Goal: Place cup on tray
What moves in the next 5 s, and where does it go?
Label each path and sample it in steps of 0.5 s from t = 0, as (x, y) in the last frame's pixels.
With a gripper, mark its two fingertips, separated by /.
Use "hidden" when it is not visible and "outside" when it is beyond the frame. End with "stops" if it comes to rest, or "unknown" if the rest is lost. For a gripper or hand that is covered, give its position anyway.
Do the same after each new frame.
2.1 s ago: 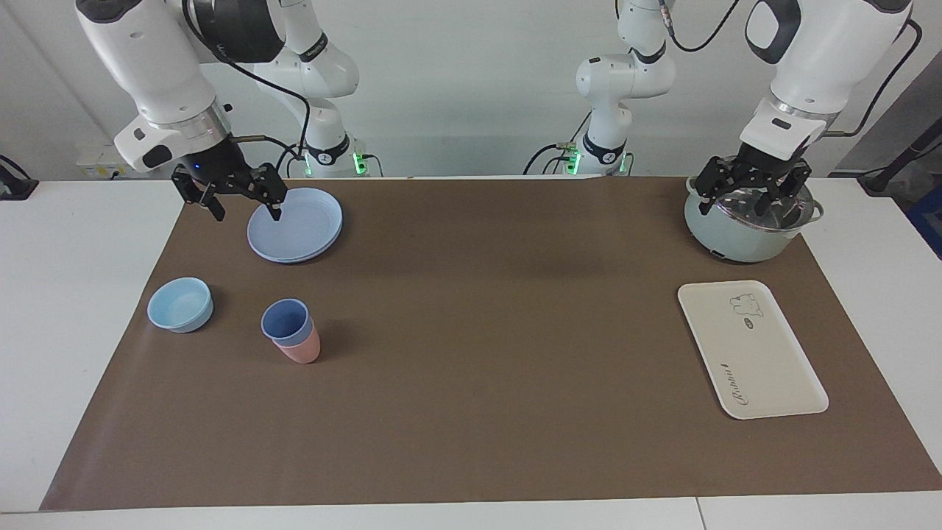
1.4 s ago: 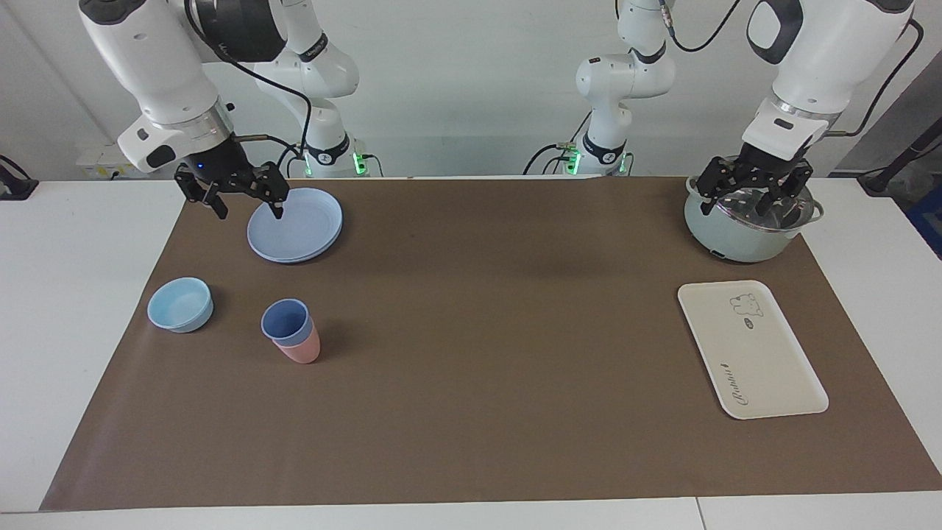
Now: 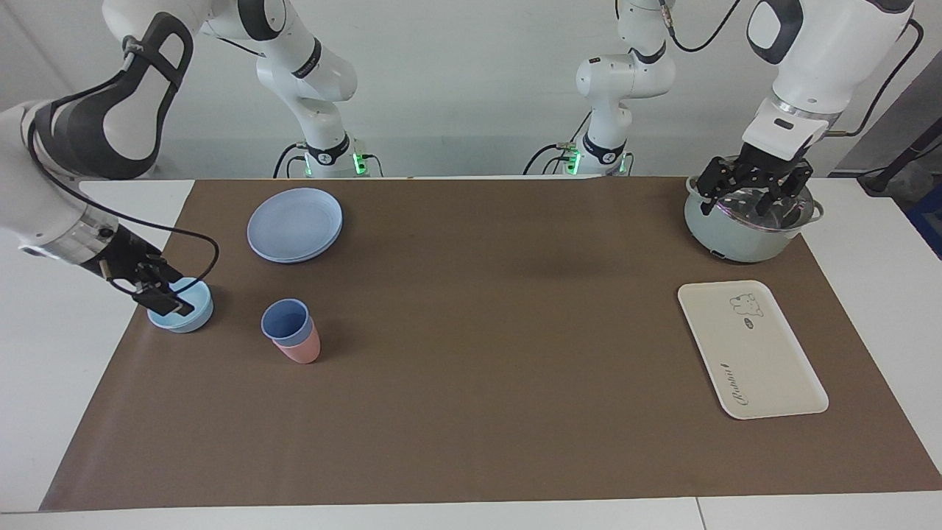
blue cup: (290, 327) (290, 327) (290, 327) (290, 327) (294, 324) (296, 320) (306, 316) (325, 316) (386, 282) (450, 248) (487, 229)
pink cup: (294, 337) (294, 337) (294, 337) (294, 337) (299, 334) (300, 331) (308, 330) (324, 336) (381, 305) (440, 274) (475, 252)
robot's left gripper: (708, 210)/(760, 210) (708, 210)/(760, 210) (708, 210)/(760, 210) (708, 210)/(760, 210) (708, 210)/(760, 210) (708, 210)/(760, 210) (708, 210)/(760, 210) (708, 210)/(760, 210) (708, 210)/(760, 210) (650, 222)/(696, 221) (557, 214)/(592, 214)
robot's right gripper: (180, 283)/(190, 314) (229, 324)/(231, 359) (257, 348)/(253, 385) (283, 344)/(281, 382) (294, 332)/(293, 369) (301, 322)/(304, 358) (313, 316)/(316, 352) (330, 325)/(333, 355) (384, 296)/(390, 326) (439, 261)/(442, 294) (476, 240)/(483, 273)

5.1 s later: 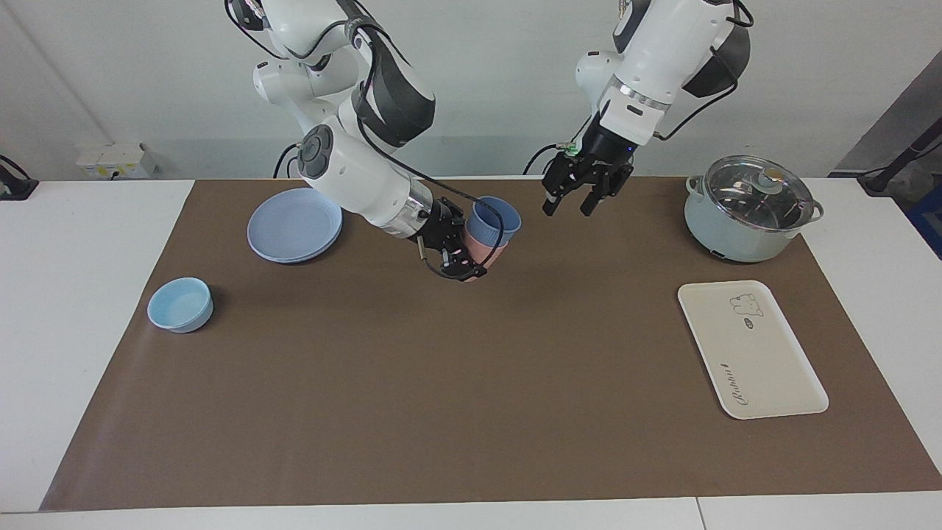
blue cup: (490, 227) (490, 225) (492, 223) (519, 213) (613, 215) (716, 261) (731, 289) (746, 316) (752, 327) stops
pink cup: (478, 250) (478, 249) (478, 248) (479, 246) (480, 243) (462, 249) (395, 265) (327, 280) (294, 306) (282, 335) (275, 337)
robot's left gripper: (549, 212)/(584, 212) (509, 222)/(539, 225) (511, 226)/(514, 226) (532, 205)/(534, 205) (634, 204)/(636, 204) (754, 263)/(756, 263) (794, 311)/(796, 311) (779, 318)/(784, 317) (764, 306)/(798, 308) (749, 246)/(796, 249) (664, 228)/(711, 235)
robot's right gripper: (476, 240)/(483, 272) (476, 237)/(483, 269) (475, 239)/(482, 271) (476, 238)/(484, 270) (477, 237)/(484, 269) (468, 242)/(475, 275) (400, 258)/(404, 292) (332, 271)/(327, 307) (298, 296)/(290, 329) (300, 327)/(290, 361) (294, 328)/(282, 362)

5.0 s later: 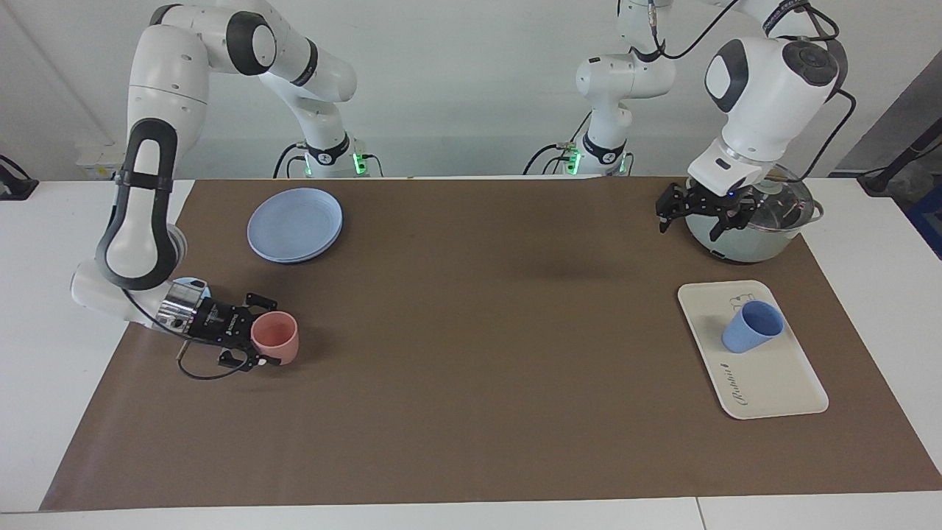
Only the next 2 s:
robot's left gripper: (666, 228)/(712, 235) (672, 184)/(722, 192) (690, 177)/(741, 184) (701, 177)/(752, 183) (699, 180)/(749, 185)
robot's right gripper: (294, 329)/(282, 362) (287, 323)/(272, 363) (253, 312)/(240, 349) (216, 283)/(220, 315) (239, 256)/(268, 276)

